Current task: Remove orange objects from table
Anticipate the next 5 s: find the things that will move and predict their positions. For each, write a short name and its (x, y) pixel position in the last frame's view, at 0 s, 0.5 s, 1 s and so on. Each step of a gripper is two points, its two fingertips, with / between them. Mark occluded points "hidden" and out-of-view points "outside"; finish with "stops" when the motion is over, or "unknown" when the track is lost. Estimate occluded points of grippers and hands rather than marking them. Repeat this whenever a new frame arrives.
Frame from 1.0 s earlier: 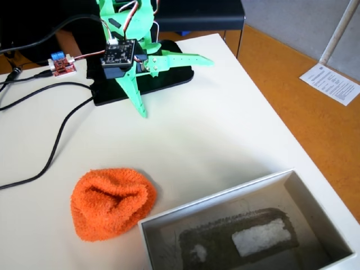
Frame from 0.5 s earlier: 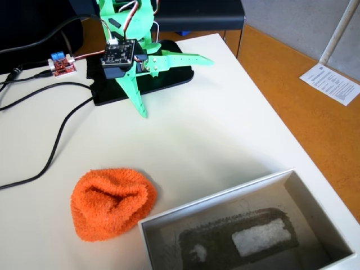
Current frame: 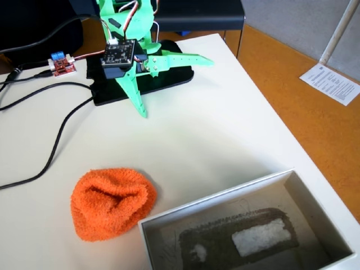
fuzzy orange sock: (112, 203) (112, 203) (112, 203) (112, 203) (112, 203) (112, 203) (112, 203) (112, 203) (114, 205) (119, 211) (100, 210)
green gripper: (145, 117)/(213, 63) (145, 117)/(213, 63) (145, 117)/(213, 63) (145, 117)/(213, 63) (145, 117)/(213, 62) (141, 119)/(215, 51) (109, 139)/(203, 66) (64, 178)/(174, 136) (80, 199)/(175, 174) (89, 210)/(147, 208) (85, 209)/(105, 205)

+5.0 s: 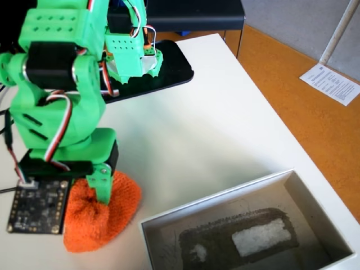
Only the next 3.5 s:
fuzzy orange sock: (100, 210) (267, 131) (302, 170) (304, 239) (304, 239) (316, 186) (345, 54) hidden
green gripper: (85, 209)/(105, 205) (240, 144)/(268, 111) (278, 191)/(307, 155) (287, 267)/(315, 233) (288, 268)/(316, 233) (289, 268)/(317, 233) outside outside

